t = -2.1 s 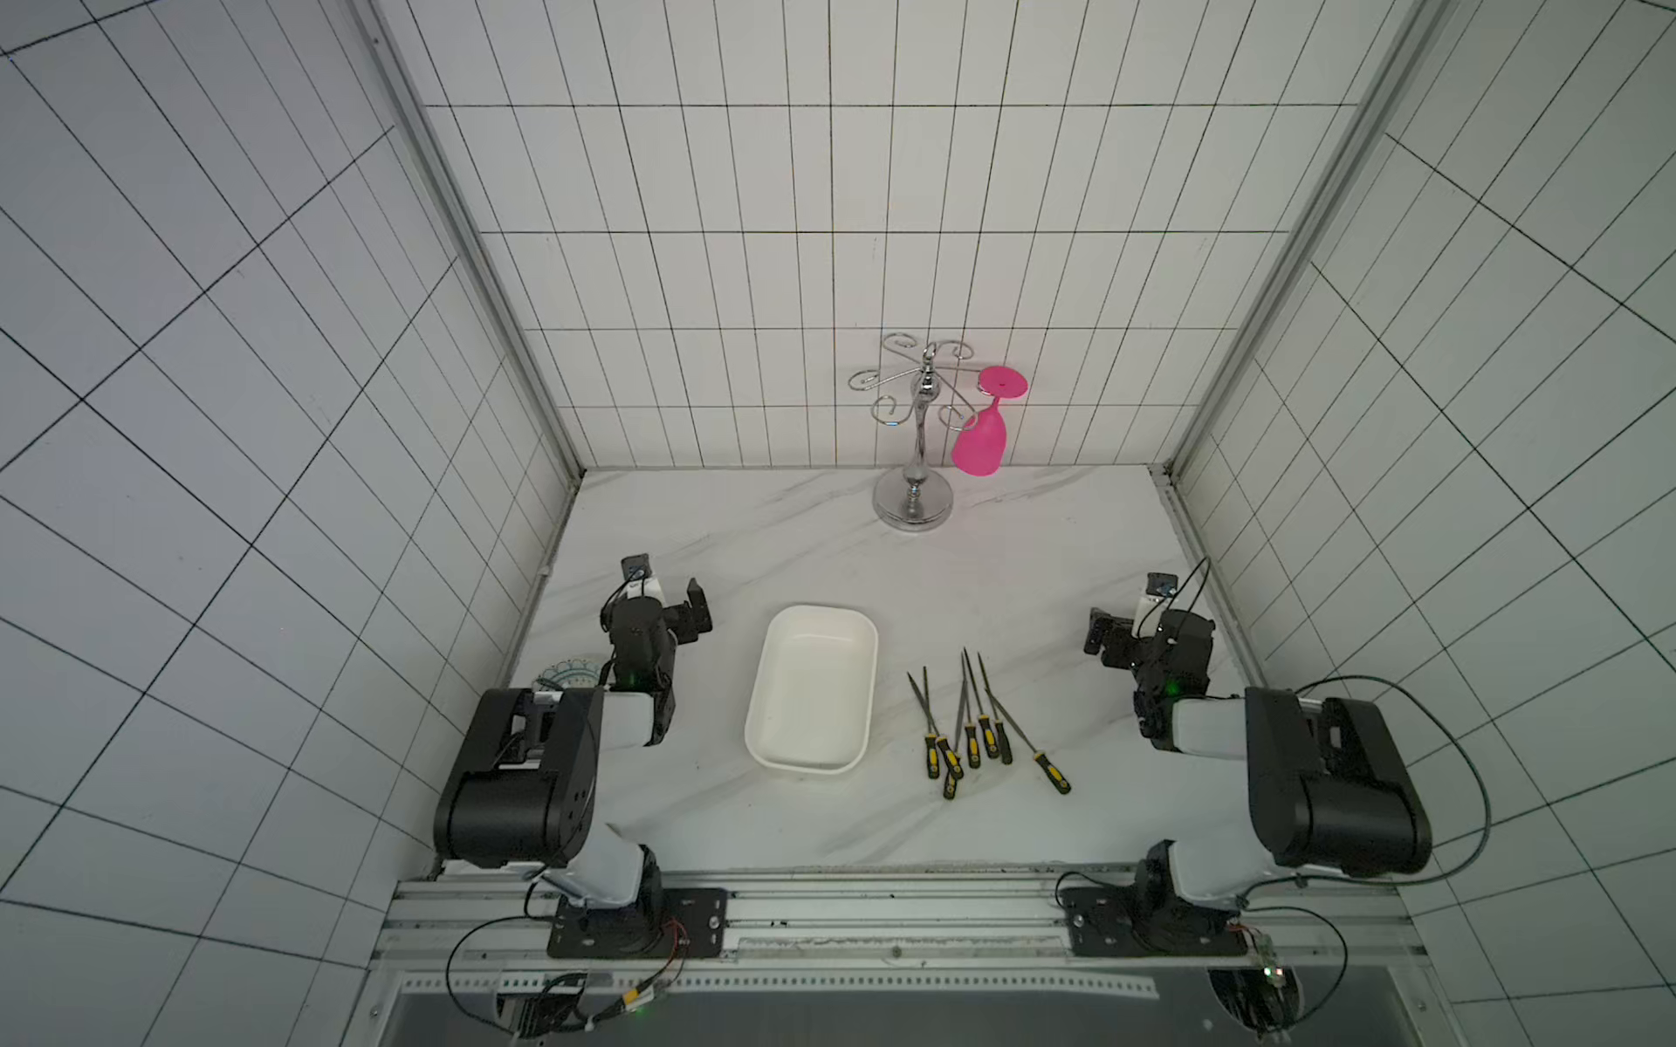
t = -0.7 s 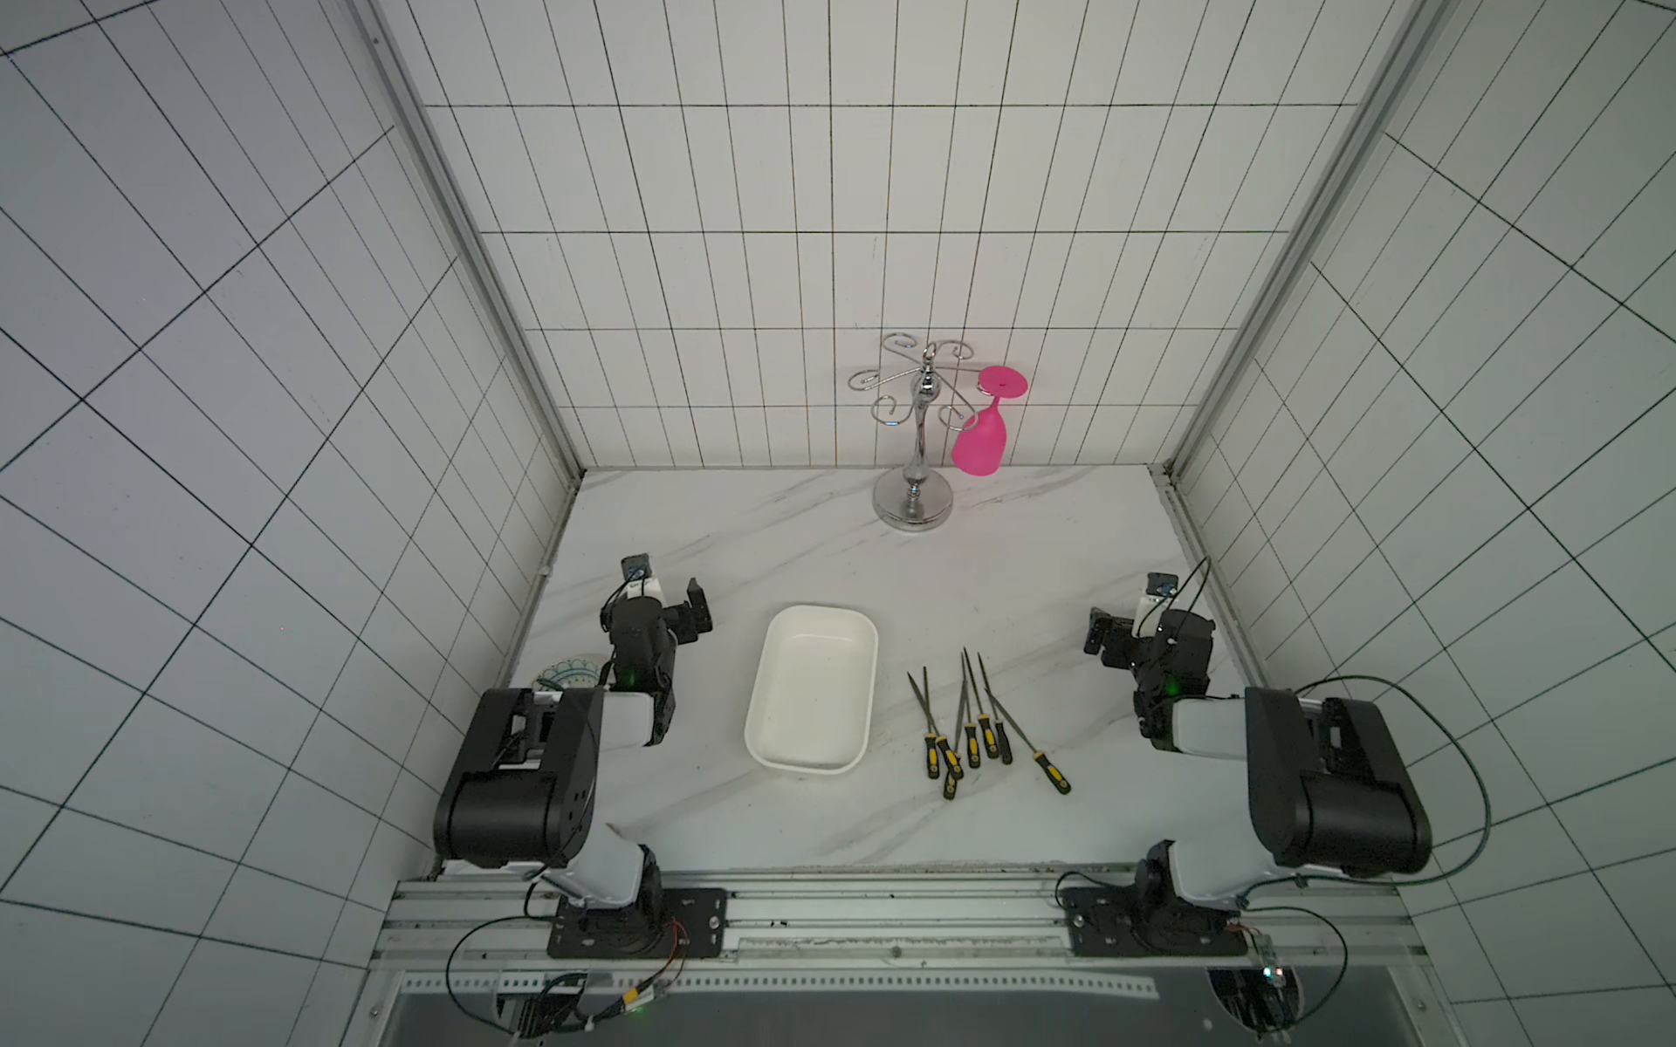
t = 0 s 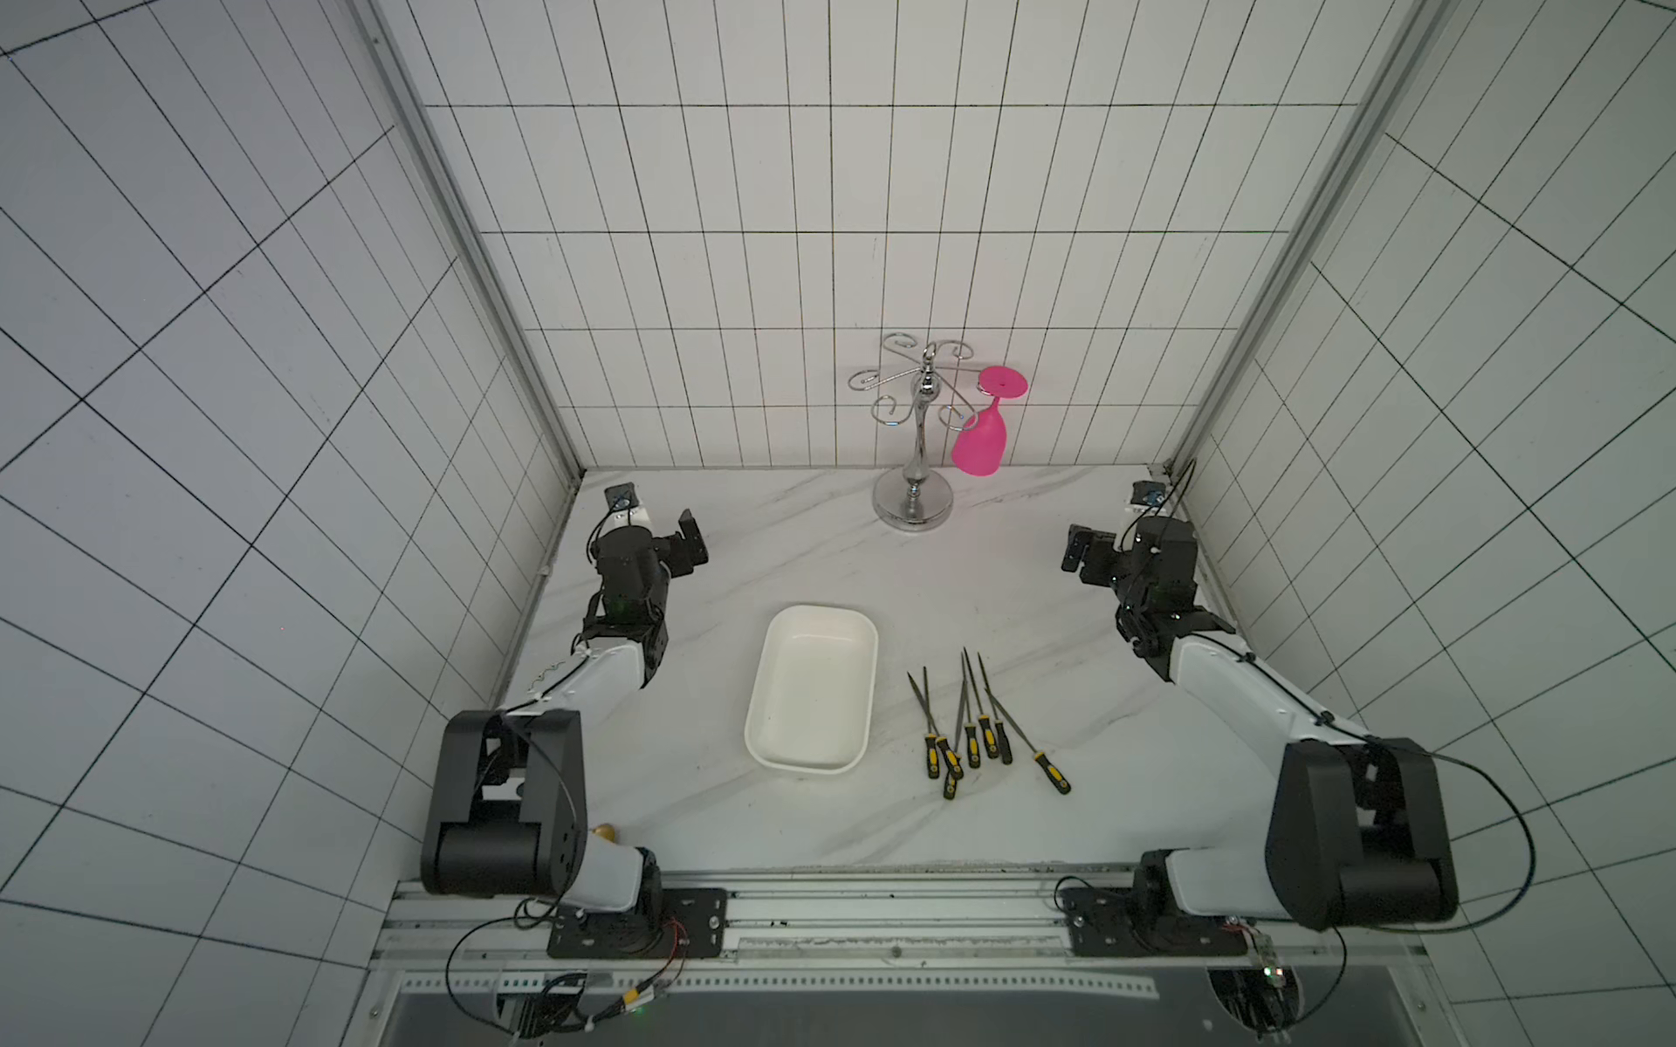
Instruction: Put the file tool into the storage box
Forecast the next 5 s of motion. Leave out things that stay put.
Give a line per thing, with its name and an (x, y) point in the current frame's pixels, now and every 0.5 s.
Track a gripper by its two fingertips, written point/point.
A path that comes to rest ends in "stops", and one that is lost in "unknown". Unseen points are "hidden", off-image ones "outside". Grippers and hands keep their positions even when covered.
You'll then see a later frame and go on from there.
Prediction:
file with black and yellow handle: (935, 725) (935, 725) (935, 725) (935, 725) (935, 725) (935, 725) (938, 728) (927, 688) (879, 621) (866, 614) (852, 622)
robot's left gripper: (626, 530)/(689, 516) (792, 513)/(855, 520) (734, 509)/(793, 492) (712, 539)/(771, 519) (695, 562)/(756, 542) (688, 581)/(750, 558) (691, 606)/(753, 582) (751, 599)/(810, 587) (815, 595)/(865, 588) (862, 595)/(866, 594) (855, 603)/(856, 603)
robot's right gripper: (1074, 528)/(1138, 539) (998, 623)/(1028, 622) (968, 724)/(987, 713) (950, 737)/(968, 724) (928, 734)/(944, 723) (932, 737)/(946, 728) (942, 748)/(947, 744) (930, 699)/(937, 695) (874, 638)/(881, 634) (865, 632)/(872, 629) (867, 617)/(881, 611)

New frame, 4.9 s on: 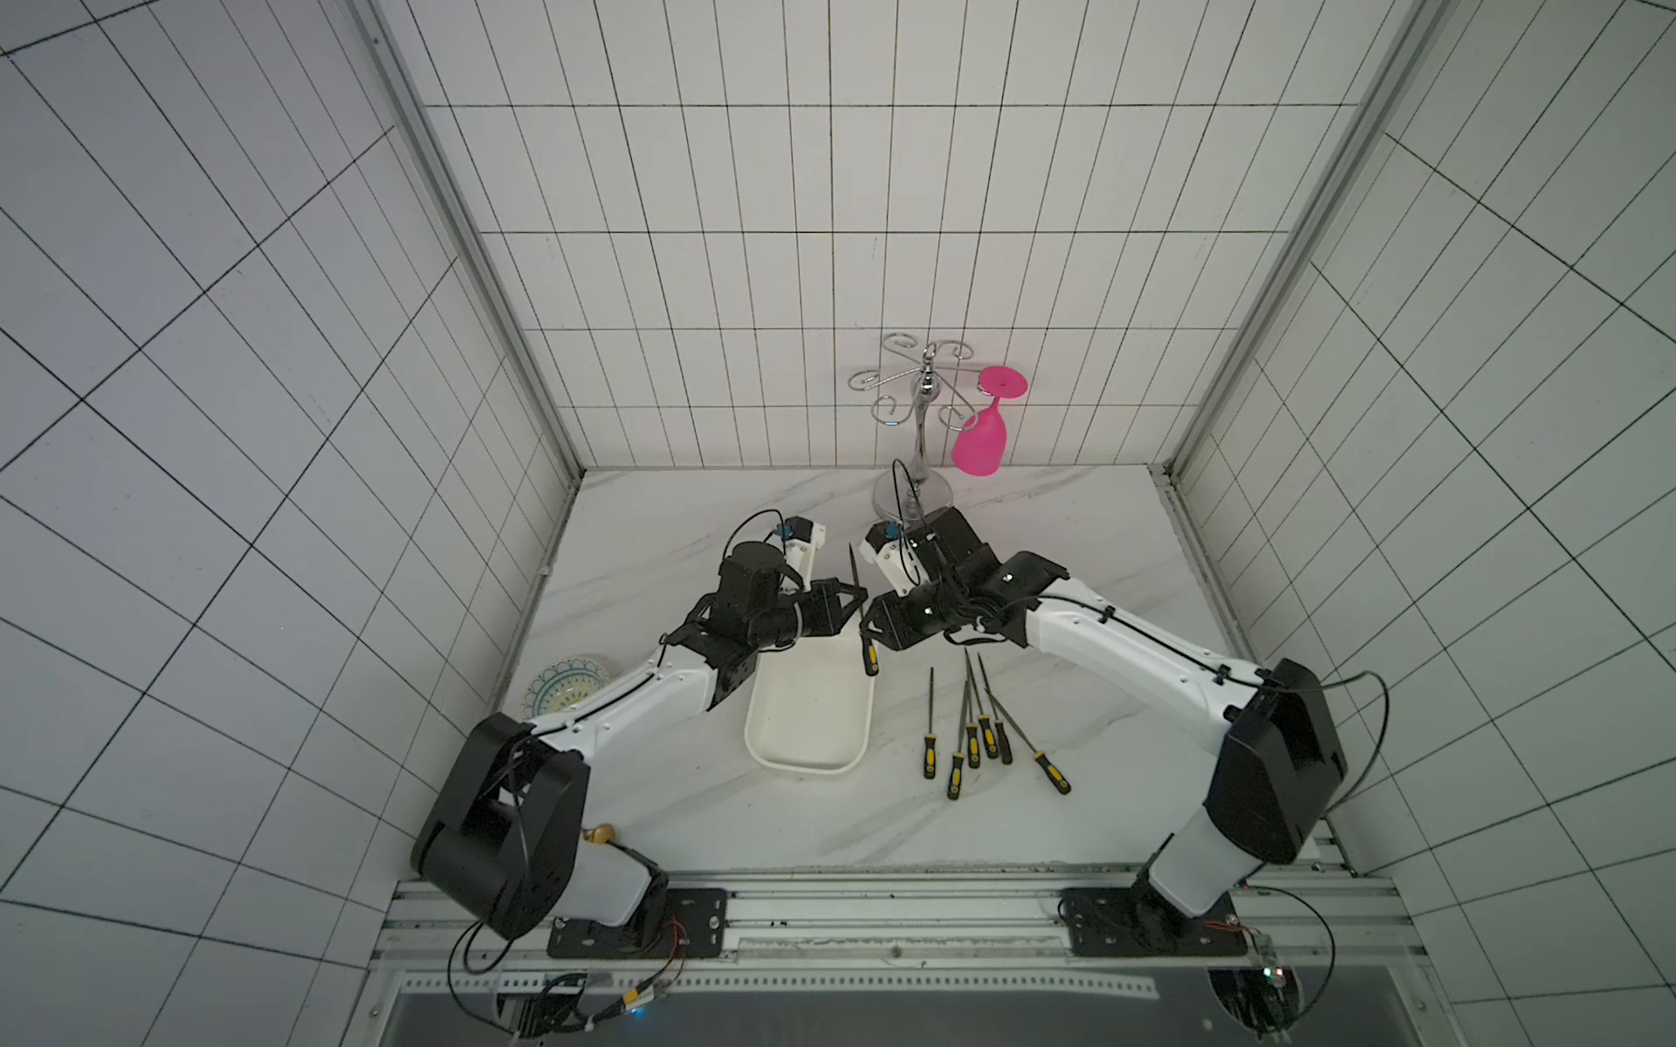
file with black and yellow handle: (862, 610) (823, 673) (820, 708) stops
file with black and yellow handle: (930, 722) (930, 722) (930, 722) (930, 723) (929, 725) (927, 707) (897, 647) (856, 629) (847, 638) (846, 655) (844, 689)
robot's left gripper: (863, 593)/(864, 593) (828, 680)/(830, 680) (813, 679)/(847, 682) (805, 653)/(840, 652) (801, 649)/(836, 645) (798, 645)/(850, 633) (816, 638)/(863, 626) (822, 632)/(861, 622) (843, 618)/(845, 618) (838, 627)/(839, 627) (839, 680)/(840, 681)
robot's right gripper: (864, 625)/(876, 620) (926, 582)/(944, 580) (913, 678)/(938, 671) (914, 737)/(941, 728) (927, 757)/(944, 750) (941, 742)/(948, 739) (899, 661)/(906, 659) (856, 666)/(862, 663) (855, 668)/(861, 666) (849, 668)/(867, 660) (898, 637)/(919, 635)

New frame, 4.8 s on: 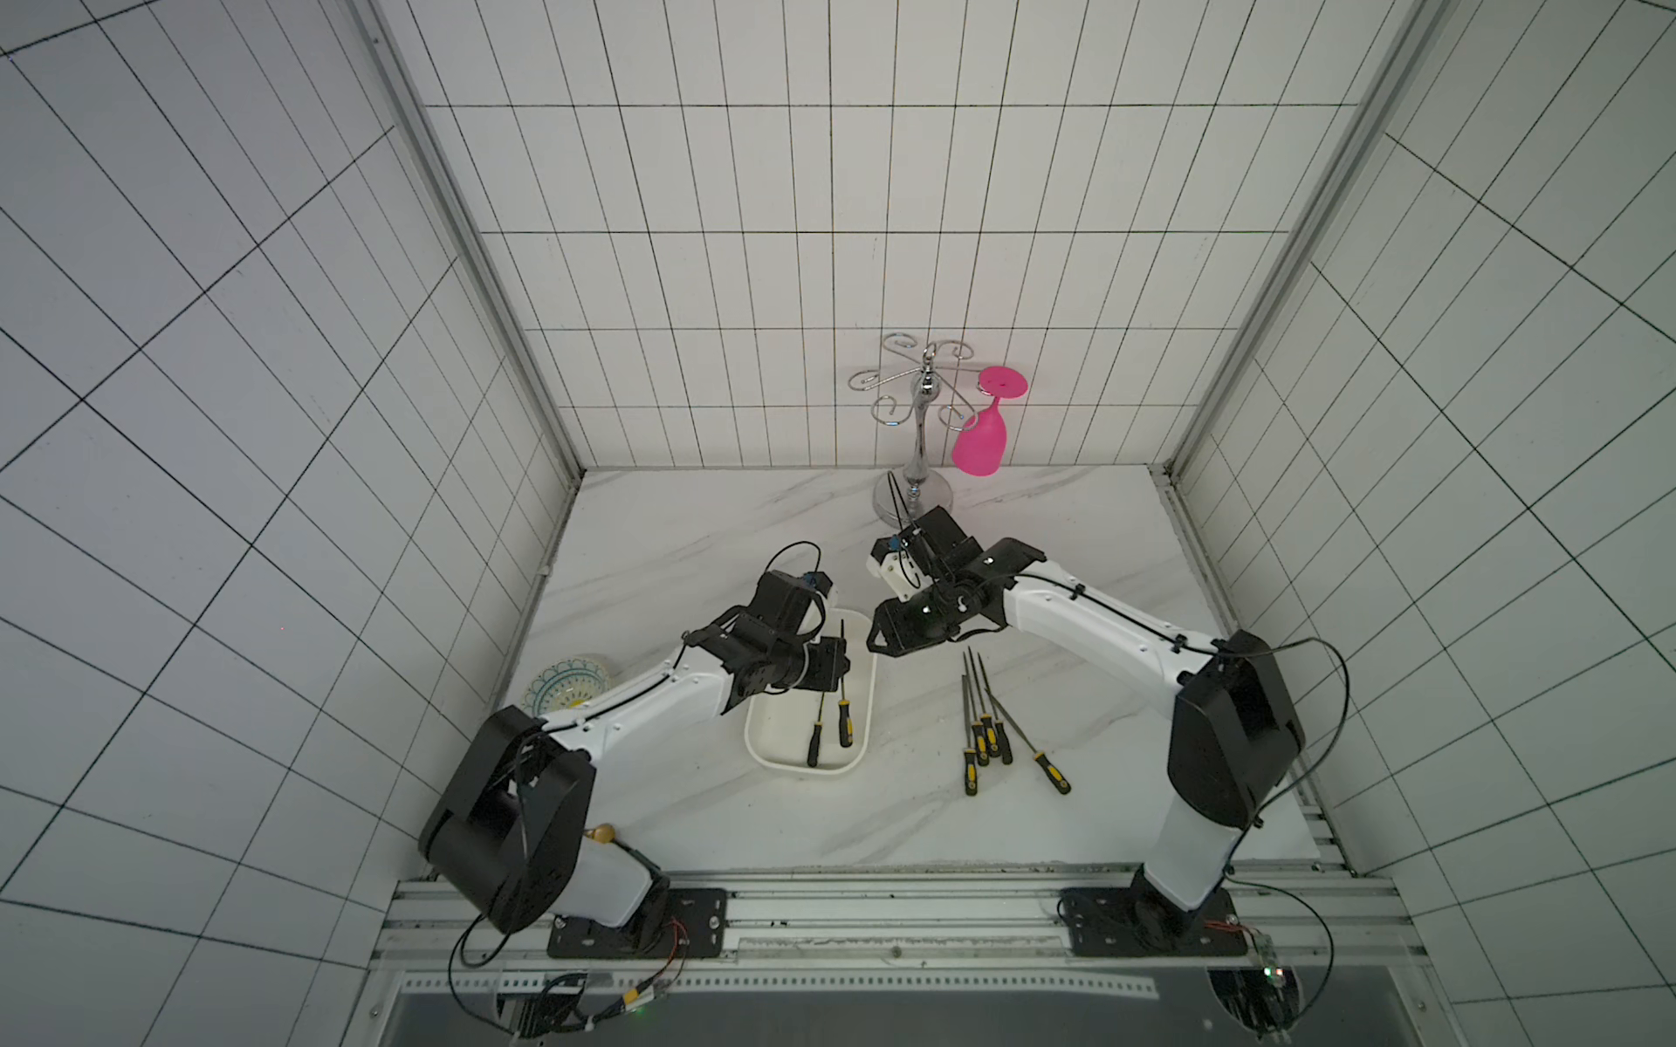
file with black and yellow handle: (969, 736) (969, 736) (969, 736) (969, 736) (963, 736) (938, 712) (886, 653) (862, 634) (848, 638) (841, 669) (838, 701)
robot's left gripper: (844, 665)/(846, 665) (822, 684)/(846, 688) (817, 670)/(844, 673) (812, 659)/(846, 660) (812, 655)/(847, 656) (797, 646)/(837, 644) (828, 630)/(867, 625) (853, 623)/(866, 621) (869, 619)/(870, 619) (832, 675)/(833, 675) (822, 684)/(849, 687)
robot's right gripper: (870, 644)/(890, 639) (920, 656)/(942, 655) (939, 726)/(961, 721) (963, 767)/(986, 761) (962, 778)/(982, 774) (953, 763)/(962, 760) (896, 695)/(903, 692) (873, 678)/(880, 676) (864, 675)/(880, 668) (872, 663)/(890, 656) (926, 669)/(948, 666)

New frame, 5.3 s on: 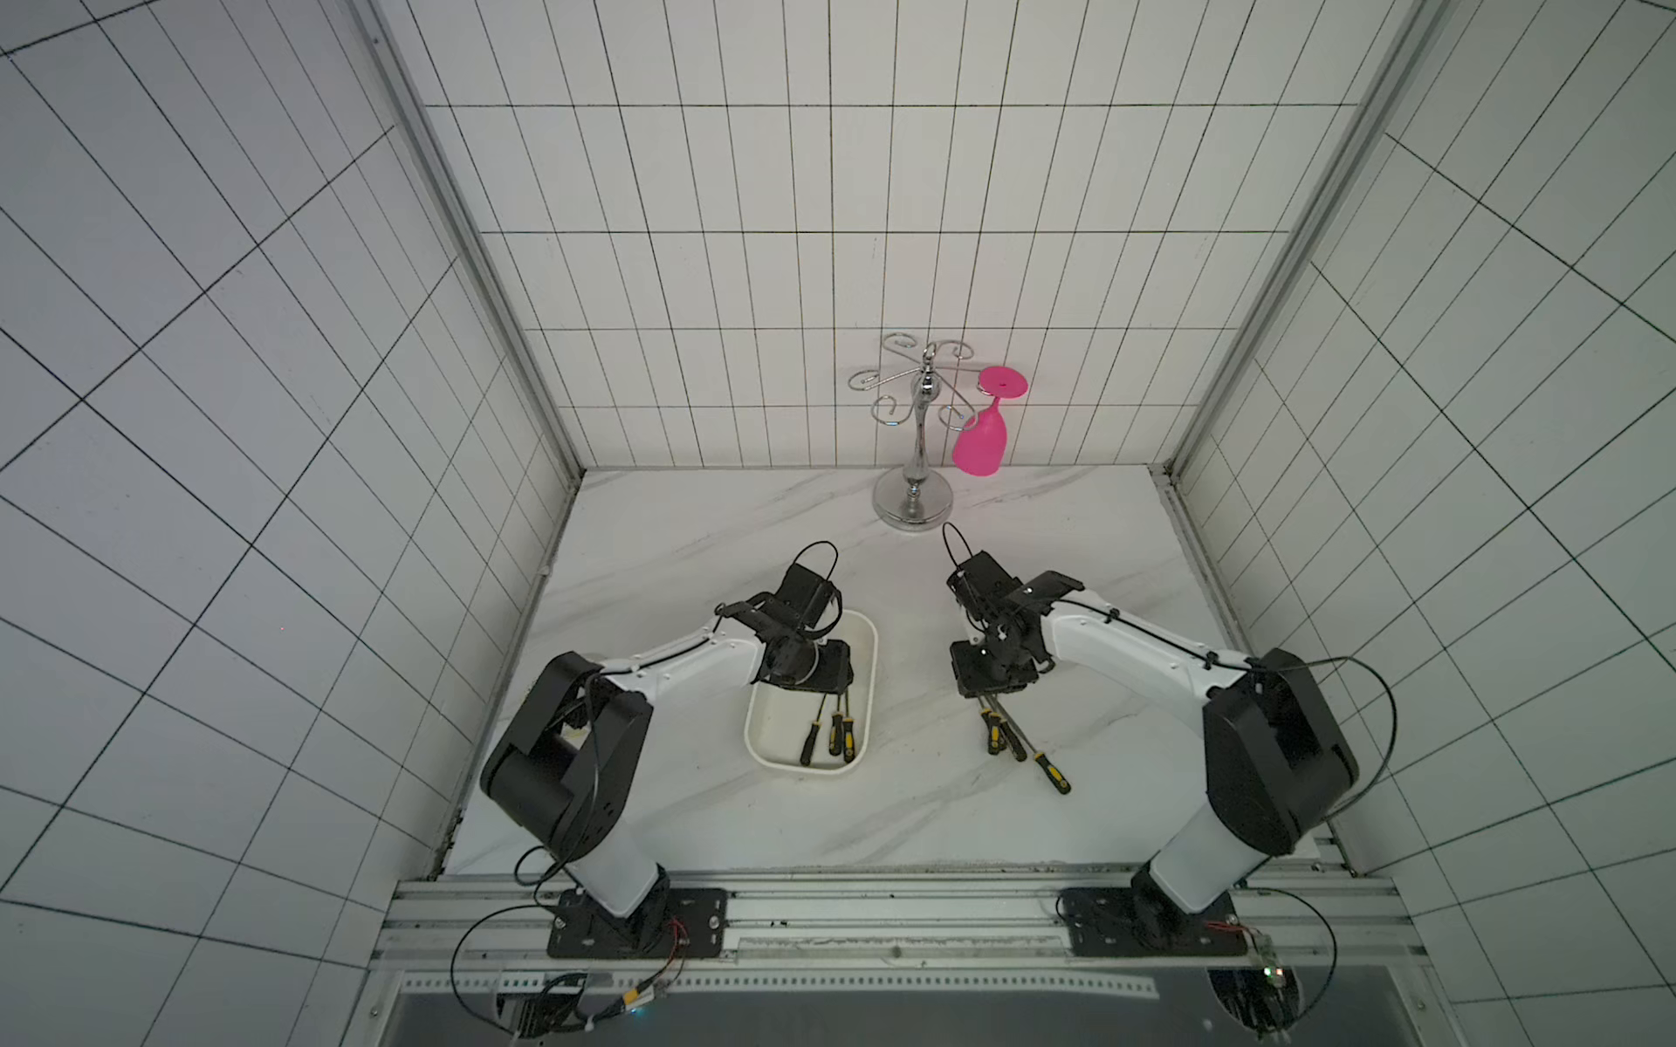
file with black and yellow handle: (995, 701) (993, 701) (977, 697) (914, 654) (875, 648) (862, 649) (825, 659) (793, 710) stops
robot's left gripper: (823, 677)/(851, 680) (827, 671)/(855, 674) (824, 671)/(856, 673) (839, 652)/(876, 654) (846, 641)/(880, 643) (868, 637)/(869, 637) (828, 644)/(830, 644) (781, 695)/(813, 702) (809, 669)/(845, 675) stops
robot's right gripper: (961, 689)/(984, 686) (983, 719)/(1006, 716) (988, 723)/(996, 722) (919, 678)/(926, 677) (871, 666)/(877, 663) (862, 667)/(869, 663) (861, 666)/(876, 657) (903, 653)/(923, 648) (954, 696)/(976, 690) (978, 728)/(998, 722) (976, 729)/(985, 727)

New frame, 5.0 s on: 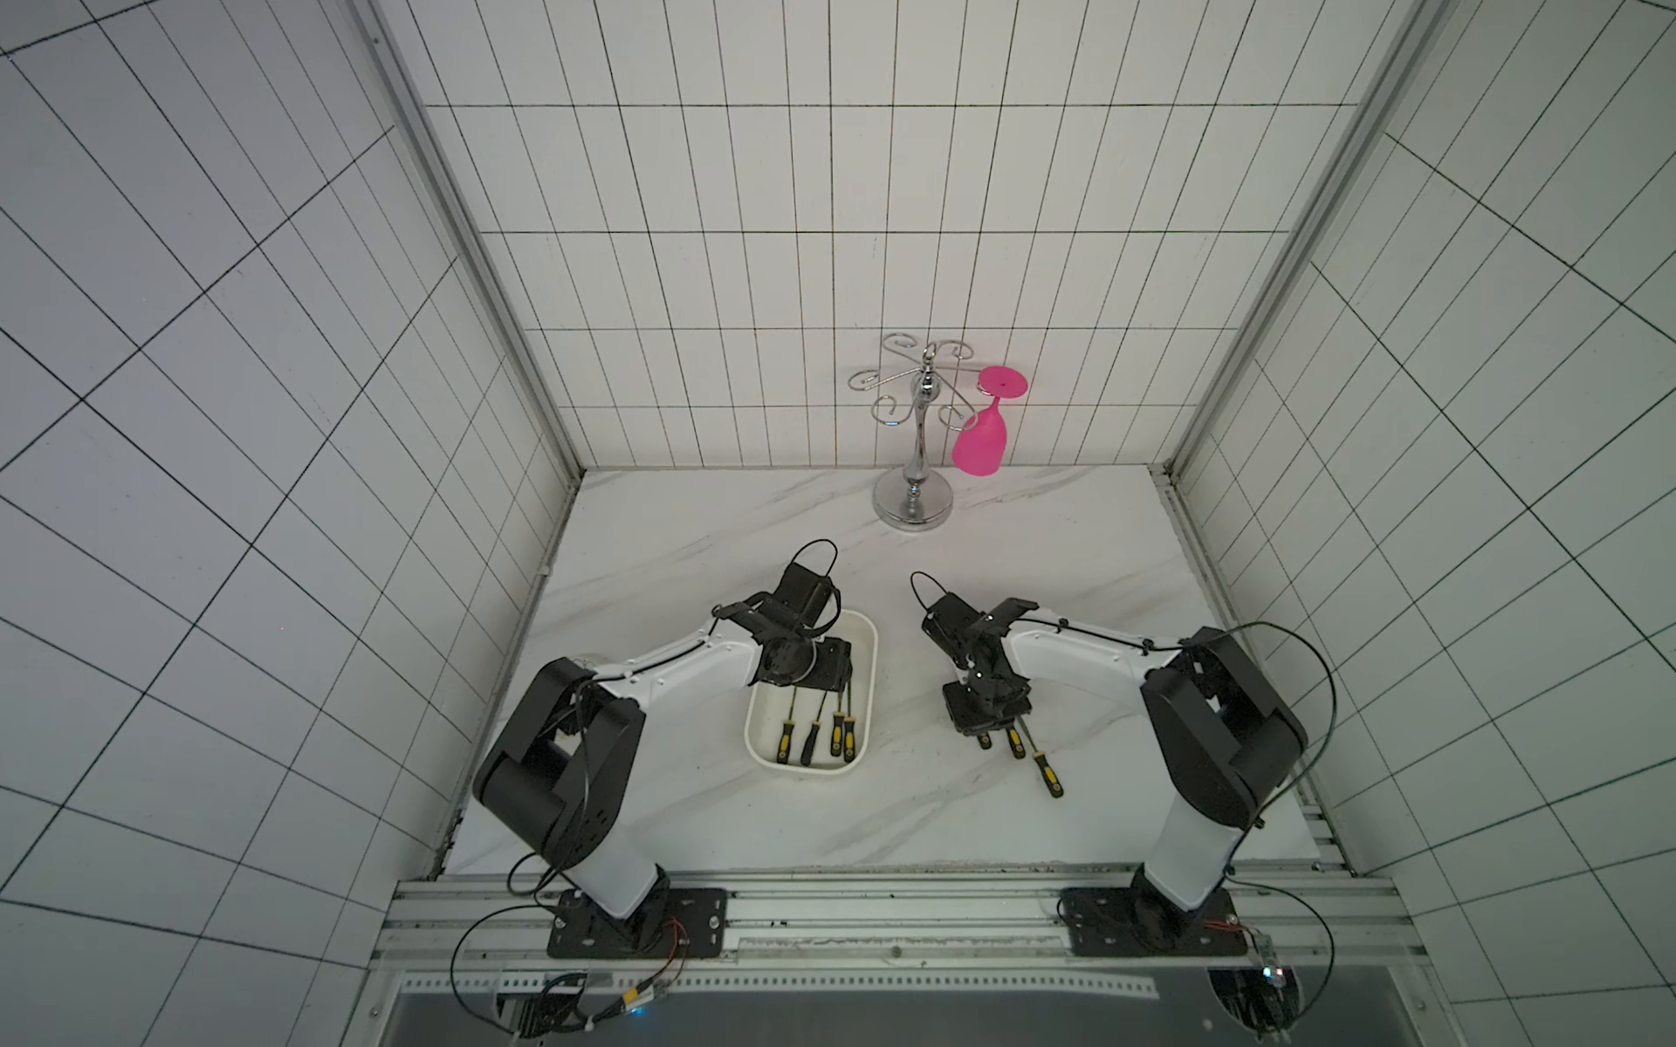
file with black and yellow handle: (969, 696) (917, 651) (863, 642) (856, 636) (808, 670) (801, 697) stops
file with black and yellow handle: (1003, 707) (1003, 707) (1003, 707) (1003, 707) (1003, 707) (1003, 707) (1003, 707) (1003, 707) (975, 693) (899, 654) (864, 636)
robot's left gripper: (813, 669)/(850, 674) (835, 646)/(875, 652) (850, 634)/(884, 639) (871, 630)/(873, 631) (815, 666)/(817, 666) (796, 689)/(817, 694) (809, 657)/(836, 662) (811, 658)/(838, 662) (809, 653)/(844, 657) (825, 633)/(862, 634) (828, 631)/(863, 632)
robot's right gripper: (976, 729)/(985, 727) (919, 682)/(927, 680) (868, 679)/(875, 675) (860, 679)/(876, 670) (885, 654)/(906, 647) (913, 650)/(935, 647) (976, 701)/(1002, 701) (999, 744)/(1025, 743) (1003, 752)/(1014, 751) (904, 702)/(912, 698) (881, 689)/(889, 685)

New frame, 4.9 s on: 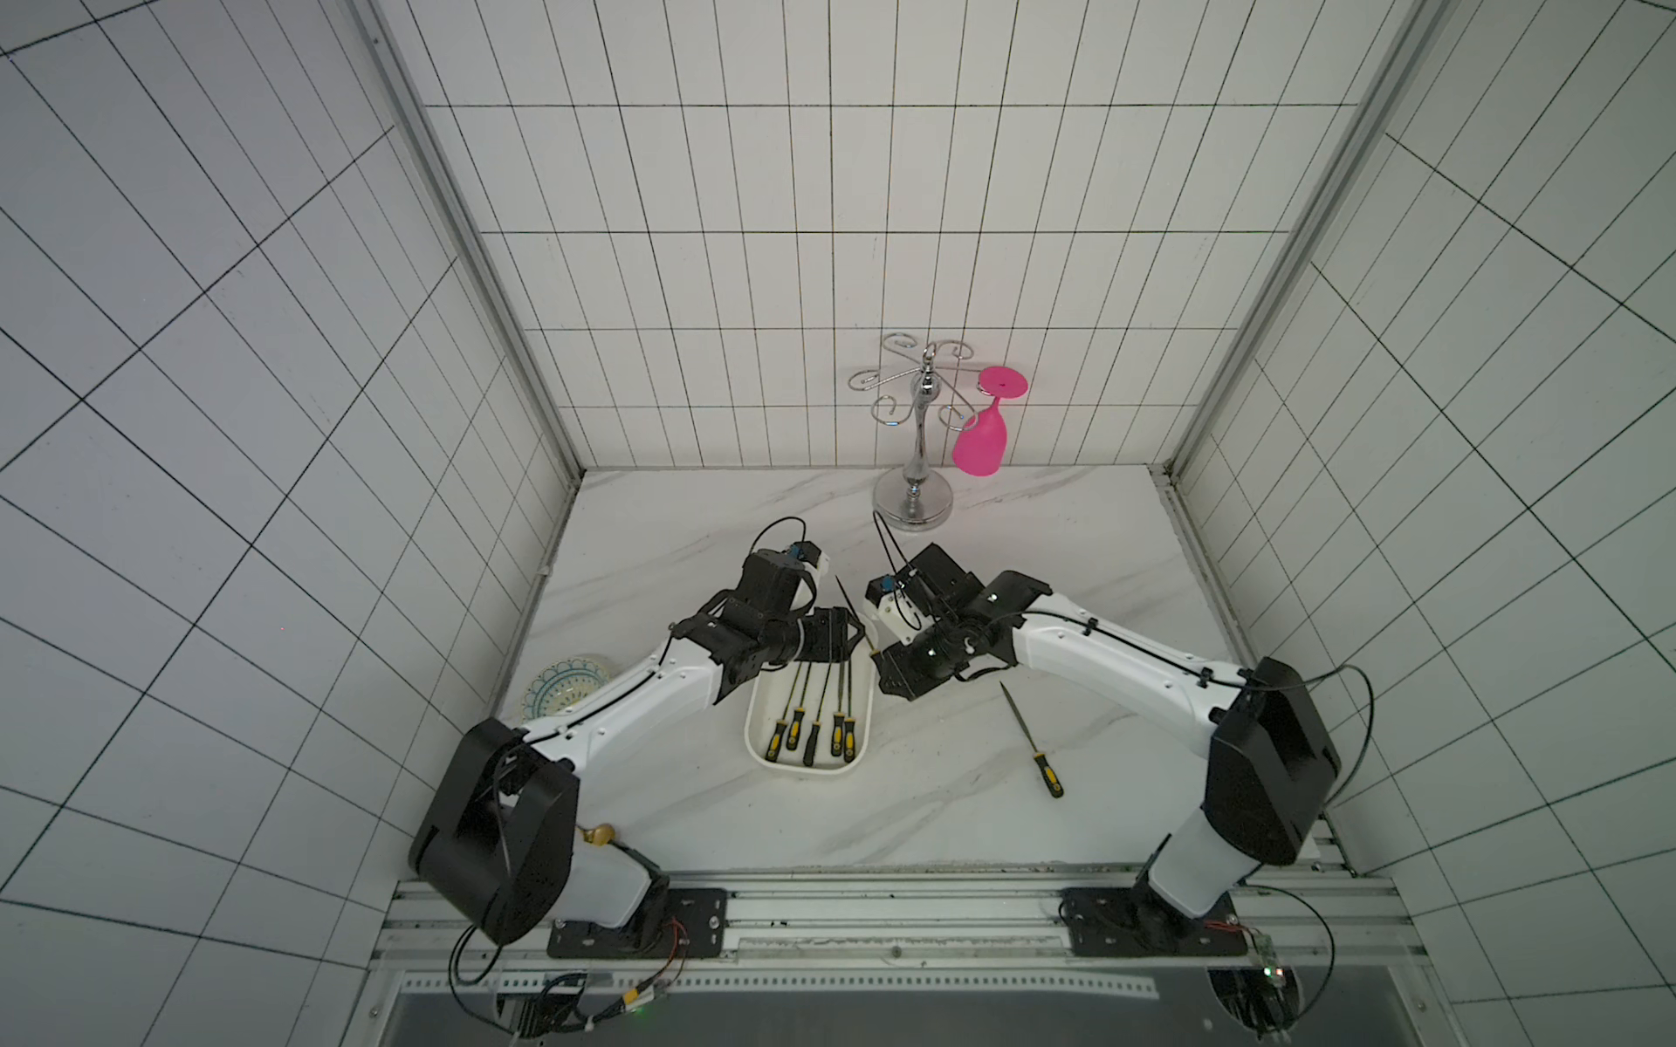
file with black and yellow handle: (867, 636) (848, 639) (844, 630) (820, 664) (824, 689) stops
file with black and yellow handle: (1032, 741) (1032, 741) (1032, 741) (1032, 741) (1032, 741) (1032, 741) (1030, 741) (1024, 741) (931, 672) (870, 662) (867, 649)
robot's left gripper: (828, 630)/(864, 631) (831, 633)/(864, 634) (858, 615)/(860, 615) (823, 658)/(825, 658) (827, 686)/(836, 687) (814, 682)/(845, 688) (814, 680)/(846, 686) (815, 678)/(849, 684) (838, 646)/(875, 651) (844, 642)/(880, 647) (877, 635)/(878, 635)
robot's right gripper: (881, 688)/(889, 684) (868, 688)/(876, 682) (856, 678)/(869, 670) (870, 665)/(890, 655) (885, 661)/(906, 654) (966, 668)/(997, 666) (1015, 753)/(1050, 752) (1020, 766)/(1029, 766) (932, 691)/(939, 691) (876, 683)/(882, 680) (869, 675)/(876, 672)

